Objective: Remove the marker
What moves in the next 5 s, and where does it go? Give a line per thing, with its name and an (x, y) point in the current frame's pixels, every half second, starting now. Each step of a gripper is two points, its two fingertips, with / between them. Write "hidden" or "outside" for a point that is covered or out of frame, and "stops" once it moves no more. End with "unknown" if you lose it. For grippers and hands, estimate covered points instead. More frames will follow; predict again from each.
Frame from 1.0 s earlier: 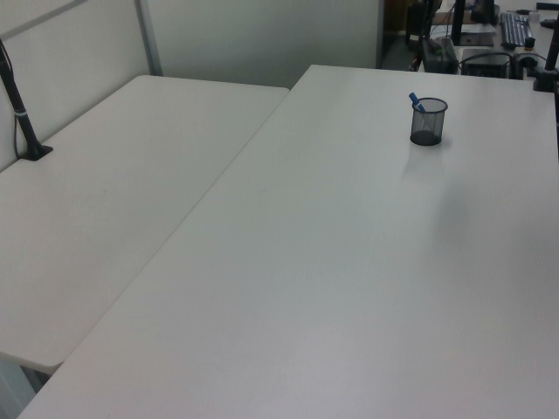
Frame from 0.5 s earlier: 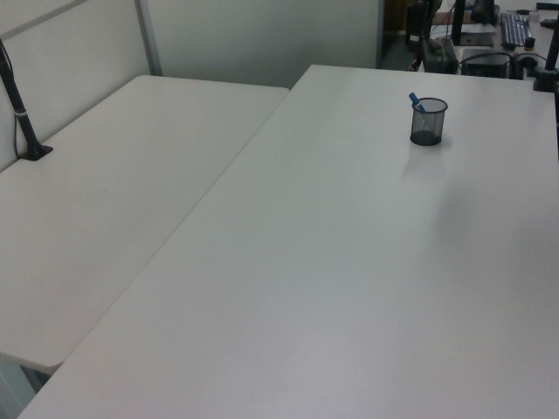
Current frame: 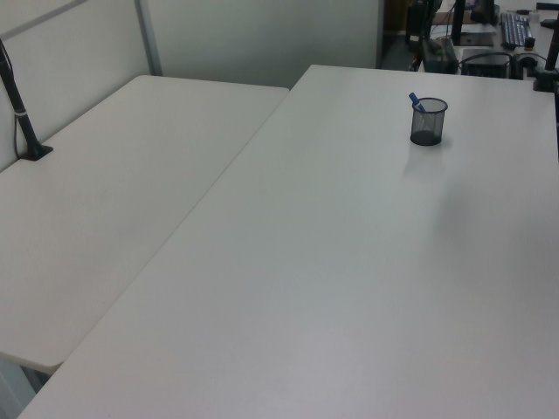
blue and white marker: (424, 116) (424, 116) (424, 116) (424, 116) (424, 116) (424, 116) (424, 116) (424, 116) (424, 116) (424, 110) (426, 103)
gripper: (424, 36)/(414, 51) (426, 37)/(415, 52) (426, 47)/(419, 67) (414, 67)/(403, 85) (411, 80)/(398, 94) (409, 87)/(398, 99) (409, 91)/(398, 103) (409, 98)/(403, 105) (411, 97)/(407, 102) (412, 88)/(409, 91) (414, 80)/(412, 83)

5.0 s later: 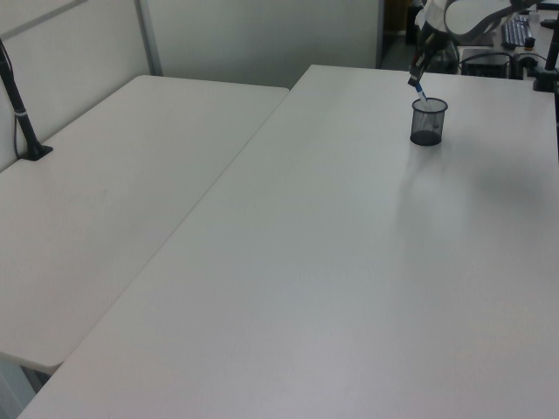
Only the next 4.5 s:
blue and white marker: (426, 103) (439, 72) (436, 93) (424, 140) (412, 163) (404, 172) stops
gripper: (414, 81)/(412, 84) (427, 40)/(425, 43) (418, 69)/(416, 72) (401, 118)/(400, 121) (385, 146)/(384, 150) (381, 153)/(376, 161) (380, 134)/(370, 149) (402, 81)/(388, 98) (435, 39)/(418, 51) (439, 38)/(421, 50)

